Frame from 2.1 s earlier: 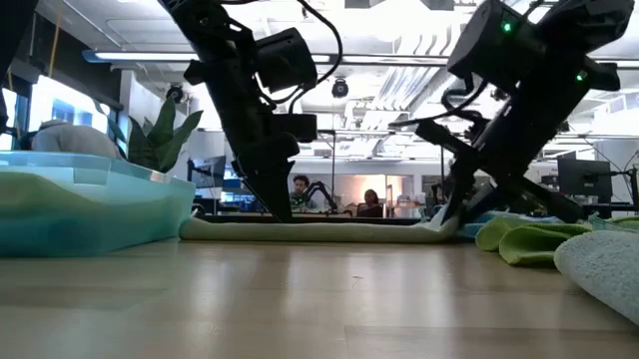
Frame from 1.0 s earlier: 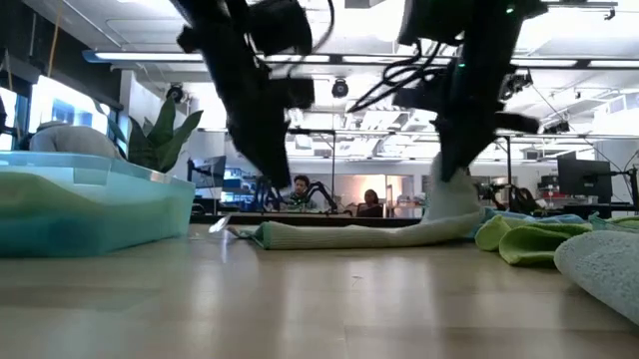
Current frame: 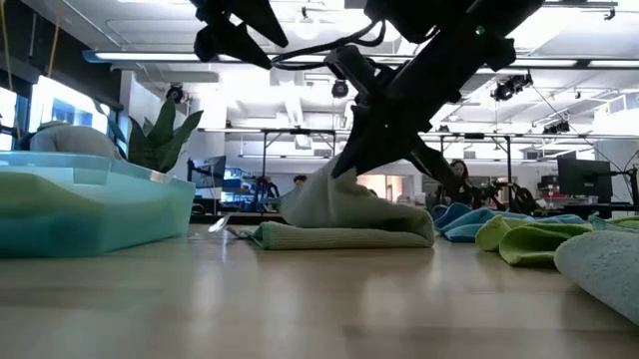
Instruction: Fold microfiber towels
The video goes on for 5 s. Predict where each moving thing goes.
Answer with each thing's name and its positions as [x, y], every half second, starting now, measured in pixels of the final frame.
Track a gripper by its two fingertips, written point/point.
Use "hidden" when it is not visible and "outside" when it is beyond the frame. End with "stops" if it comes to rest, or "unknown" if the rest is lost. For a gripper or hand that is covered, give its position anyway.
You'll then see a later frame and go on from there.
pale green towel: [341, 213] [341, 214] [337, 214] [334, 213] [329, 212] [327, 217] [329, 226] [329, 227] [329, 227] [331, 229] [334, 229]
robot's left gripper: [273, 66]/[286, 47] [272, 67]/[286, 49] [272, 67]/[286, 50] [272, 67]/[286, 49] [272, 67]/[285, 50] [271, 69]/[284, 50] [264, 85]/[277, 66] [300, 165]/[319, 153] [291, 216]/[310, 214] [297, 232]/[314, 231] [299, 236]/[313, 237]
robot's right gripper: [335, 179]/[335, 179] [329, 171]/[329, 171] [316, 177]/[316, 177] [315, 176]/[315, 176] [316, 176]/[317, 177] [304, 151]/[327, 178] [423, 157]/[445, 167] [492, 183]/[507, 186] [408, 157]/[428, 180] [385, 173]/[407, 195] [371, 188]/[395, 214]

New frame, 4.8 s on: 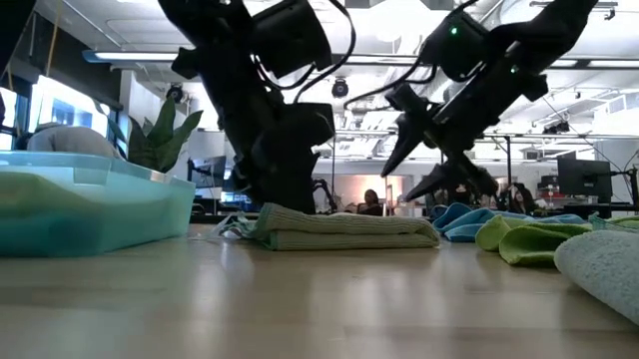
pale green towel: [334, 229] [334, 229] [334, 229] [334, 228] [334, 228] [331, 227] [329, 224] [328, 223] [324, 217] [315, 198] [296, 157]
translucent teal plastic bin: [88, 204] [88, 204] [88, 204] [88, 204] [88, 204] [88, 204] [88, 204] [88, 204] [88, 204] [89, 204] [101, 205]
robot's left gripper: [299, 233]/[314, 232] [299, 237]/[313, 237] [298, 238]/[312, 238] [298, 238]/[312, 238] [305, 170]/[320, 160] [165, 150]/[167, 149] [100, 187]/[94, 191] [150, 150]/[149, 150] [127, 150]/[124, 150] [93, 199]/[90, 203] [177, 198]/[184, 193]
robot's right gripper: [380, 177]/[402, 199] [370, 207]/[399, 236] [345, 211]/[370, 242] [355, 227]/[365, 239] [355, 224]/[355, 225] [356, 225]/[356, 225] [349, 207]/[349, 207] [346, 203]/[346, 203] [337, 189]/[337, 189] [320, 154]/[320, 154] [298, 100]/[298, 100]

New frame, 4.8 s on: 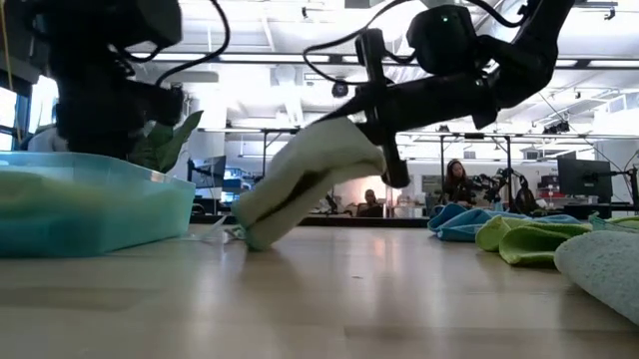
pale green towel: [305, 179] [282, 124] [249, 106] [213, 97] [146, 82] [89, 80] [90, 107] [98, 132] [104, 149] [110, 155] [112, 156]
translucent teal plastic bin: [90, 204] [117, 205] [123, 205] stops
robot's left gripper: [118, 210]/[120, 213] [237, 157]/[244, 144] [169, 93]/[172, 75] outside outside outside outside outside outside outside [141, 49]/[134, 33]
robot's right gripper: [311, 127]/[311, 127] [287, 62]/[287, 62] [265, 20]/[265, 20] [229, 8]/[229, 8] [172, 7]/[172, 7] [126, 9]/[126, 9] [121, 24]/[121, 24] [163, 112]/[163, 112] [187, 136]/[195, 142] [194, 106]/[232, 137] [306, 128]/[338, 141]

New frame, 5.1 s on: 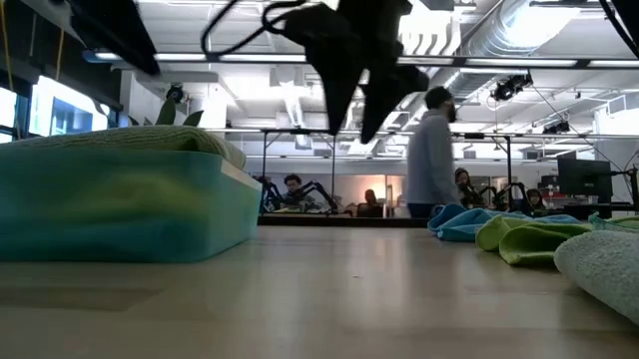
pale green towel: [112, 156] [105, 170] [50, 182] stops
translucent teal plastic bin: [125, 205] [125, 205] [82, 204] stops
lime green towel: [554, 239] [554, 239] [554, 239] [554, 239] [554, 239] [554, 239] [554, 239] [548, 221] [532, 176] [462, 158] [419, 150]
robot's left gripper: [156, 73]/[153, 58] [168, 202]/[164, 204] [22, 196]/outside [157, 53]/[160, 33] outside outside outside outside outside outside [402, 15]/outside
robot's right gripper: [332, 135]/[360, 143] [423, 142]/[433, 138] [431, 139]/[439, 133] [470, 70]/[479, 76] outside outside outside outside [516, 105]/[516, 105] outside outside

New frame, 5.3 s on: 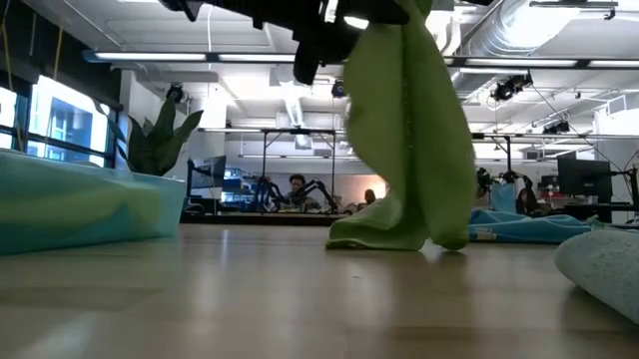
lime green towel: [411, 135] [398, 131] [385, 127] [367, 123] [341, 118] [319, 113] [303, 107] [288, 102] [298, 92] [308, 82] [302, 108]
robot's left gripper: [395, 40]/[408, 15] [357, 110]/[367, 91] [355, 105]/[356, 104] [298, 10]/[298, 10] outside [262, 8]/[262, 8] [252, 17]/[252, 17] [254, 6]/[254, 6] outside [251, 5]/[251, 5] [250, 11]/[250, 11]
robot's right gripper: outside outside outside outside outside [399, 21]/[399, 21] outside [370, 44]/[370, 44] outside outside [368, 18]/[368, 18]

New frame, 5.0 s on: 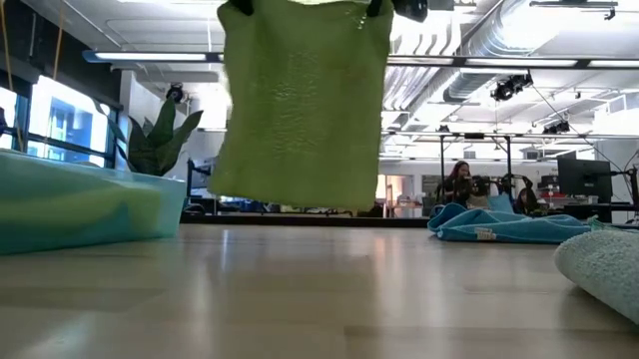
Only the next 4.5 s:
lime green towel: [302, 108] [308, 120] [311, 141] [315, 148] [294, 146] [290, 162] [290, 183] [291, 205] [291, 217] [288, 223]
robot's left gripper: [250, 11]/[250, 11] [260, 34]/[260, 34] [255, 64]/[255, 64] [230, 95]/[230, 95] [182, 83]/[181, 83] [149, 95]/[149, 95] [160, 138]/[160, 138] [204, 167]/[204, 167] [209, 195]/[209, 195] [204, 212]/[204, 212]
robot's right gripper: [368, 18]/[368, 18] [371, 55]/[371, 55] [387, 79]/[387, 79] [395, 73]/[395, 73] [419, 77]/[419, 77] [461, 114]/[461, 114] [478, 136]/[478, 136] [404, 160]/[404, 160] [386, 183]/[386, 183] [385, 204]/[385, 204]

